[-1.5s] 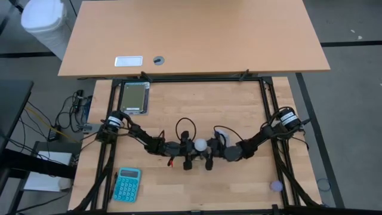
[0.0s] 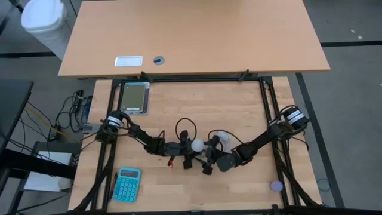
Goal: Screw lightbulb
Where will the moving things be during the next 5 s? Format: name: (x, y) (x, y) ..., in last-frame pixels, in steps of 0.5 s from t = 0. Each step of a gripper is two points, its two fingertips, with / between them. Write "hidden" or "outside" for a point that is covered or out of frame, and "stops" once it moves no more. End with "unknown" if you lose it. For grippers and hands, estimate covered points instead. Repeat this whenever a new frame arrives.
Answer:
white light bulb: (198, 146) (198, 148) (198, 150) (198, 153) (198, 153) (197, 157) (197, 158) (197, 157) stops
round white lamp socket: (199, 153) (199, 155) (199, 157) (199, 159) stops
coiled white power cord with switch: (220, 144) (218, 149) (216, 154) (215, 159) (215, 155) (215, 158) stops
robot's left gripper: (200, 144)/(201, 151) (201, 152)/(200, 160) stops
robot's right gripper: (195, 159)/(198, 145) (196, 166)/(195, 153) (200, 163)/(198, 150) (202, 161)/(200, 149) (201, 164)/(200, 153) (201, 166)/(197, 157) (201, 168)/(195, 158) (203, 166)/(195, 156) (200, 164)/(194, 155) (197, 164)/(191, 156) (195, 163)/(191, 156)

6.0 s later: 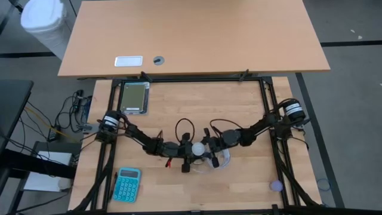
white light bulb: (198, 149) (199, 143) (199, 138) (199, 136) (199, 139) (202, 150) (202, 153) (201, 151) (200, 149) (199, 146) (199, 137)
round white lamp socket: (198, 157) (199, 151) (199, 147) (199, 146) (199, 148) (201, 156) (201, 160) (201, 159) (201, 157) (201, 156) (201, 146)
coiled white power cord with switch: (215, 159) (216, 159) (217, 159) (217, 159) (218, 159) (220, 162) (215, 171) (214, 171) (213, 172) stops
robot's left gripper: (202, 149)/(203, 157) (200, 141)/(202, 149) (199, 138)/(202, 145) (199, 134)/(203, 141) (200, 136)/(203, 143) (204, 148)/(204, 156) (207, 154)/(205, 162) (206, 152)/(204, 160) (206, 151)/(204, 159) (205, 147)/(204, 154) (202, 135)/(203, 143)
robot's right gripper: (195, 157)/(193, 150) (195, 148)/(195, 141) (194, 142)/(195, 135) (194, 138)/(197, 132) (197, 149)/(198, 136) (204, 156)/(198, 144) (204, 161)/(195, 151) (202, 156)/(195, 147) (200, 154)/(196, 149) (199, 153)/(196, 148) (198, 143)/(196, 136)

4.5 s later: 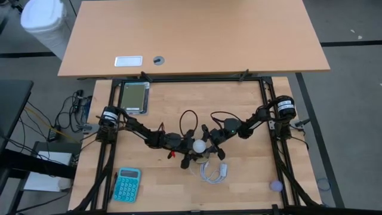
white light bulb: (199, 146) (199, 137) (199, 132) (200, 129) (200, 129) (200, 140) (202, 144) (202, 142) (201, 140) (200, 133) (199, 131)
round white lamp socket: (201, 156) (201, 146) (200, 140) (200, 139) (200, 139) (200, 148) (200, 151) (200, 150) (200, 148) (199, 142) (199, 140)
robot's left gripper: (205, 147)/(204, 154) (202, 135)/(203, 143) (200, 129)/(203, 136) (200, 128)/(202, 135) (200, 129)/(203, 135) (203, 141)/(203, 149) (205, 143)/(204, 151) (205, 143)/(204, 151) (204, 140)/(204, 147) (201, 132)/(203, 139) (199, 132)/(202, 139)
robot's right gripper: (199, 153)/(196, 148) (198, 143)/(196, 136) (195, 135)/(196, 129) (196, 133)/(199, 127) (196, 134)/(198, 128) (198, 149)/(196, 142) (202, 148)/(198, 141) (201, 147)/(199, 134) (200, 148)/(202, 135) (195, 140)/(201, 131) (194, 135)/(199, 127)

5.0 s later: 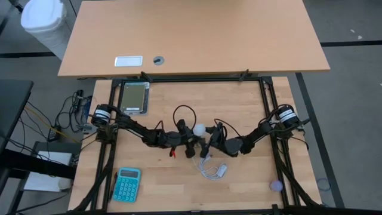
white light bulb: (199, 131) (199, 136) (199, 144) (200, 144) (202, 141) (201, 136) (199, 137) (199, 142) (199, 148) (201, 145) (201, 143)
round white lamp socket: (199, 140) (200, 145) (200, 152) (200, 153) (200, 150) (199, 146) (199, 146) (199, 151) (199, 156) (200, 154) (200, 152)
robot's left gripper: (199, 132)/(202, 139) (200, 135)/(202, 142) (203, 146)/(203, 154) (204, 146)/(203, 154) (204, 142)/(204, 150) (203, 138)/(204, 145) (202, 137)/(203, 144) (203, 143)/(203, 150) (203, 148)/(203, 155) (204, 147)/(204, 155) (204, 144)/(204, 152)
robot's right gripper: (194, 135)/(199, 127) (193, 138)/(196, 132) (196, 152)/(195, 145) (199, 153)/(196, 146) (199, 150)/(199, 137) (195, 143)/(200, 133) (195, 140)/(199, 133) (197, 146)/(199, 140) (200, 154)/(197, 148) (202, 151)/(197, 144) (199, 151)/(199, 140)

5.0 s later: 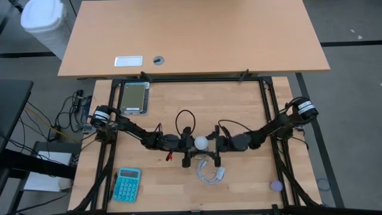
white light bulb: (201, 143) (200, 139) (198, 135) (196, 133) (196, 133) (196, 140) (197, 141) (198, 141) (202, 139) stops
round white lamp socket: (200, 152) (199, 148) (198, 144) (198, 142) (198, 142) (198, 148) stops
robot's left gripper: (204, 144)/(204, 152) (203, 141)/(204, 148) (201, 135)/(203, 142) (198, 133)/(201, 140) (198, 133)/(201, 140) (201, 141)/(202, 149) (202, 143)/(203, 150) (201, 140)/(203, 148) stops
robot's right gripper: (199, 151)/(199, 140) (199, 147)/(203, 137) (197, 144)/(203, 135) (195, 138)/(199, 131) (195, 137)/(198, 133) (198, 143)/(199, 139) (199, 146)/(202, 138) (196, 146)/(201, 136) (206, 140)/(213, 132) (200, 147)/(204, 138) (203, 141)/(208, 134)

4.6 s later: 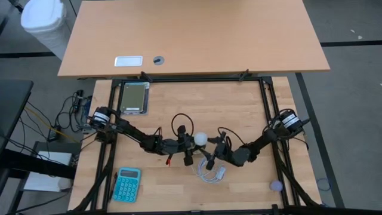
white light bulb: (201, 139) (201, 139) (201, 138) (200, 136) (200, 137) (200, 137) (199, 137) (200, 138) (201, 139) (203, 141) (209, 136)
robot's right gripper: (198, 147)/(202, 138) (209, 138)/(216, 132) (198, 146)/(202, 137) (211, 137)/(217, 131) (197, 142)/(200, 134) (207, 143)/(211, 135) (197, 144)/(200, 136) (206, 143)/(210, 135) (198, 145)/(201, 136) (194, 142)/(198, 134) (196, 140)/(199, 134)

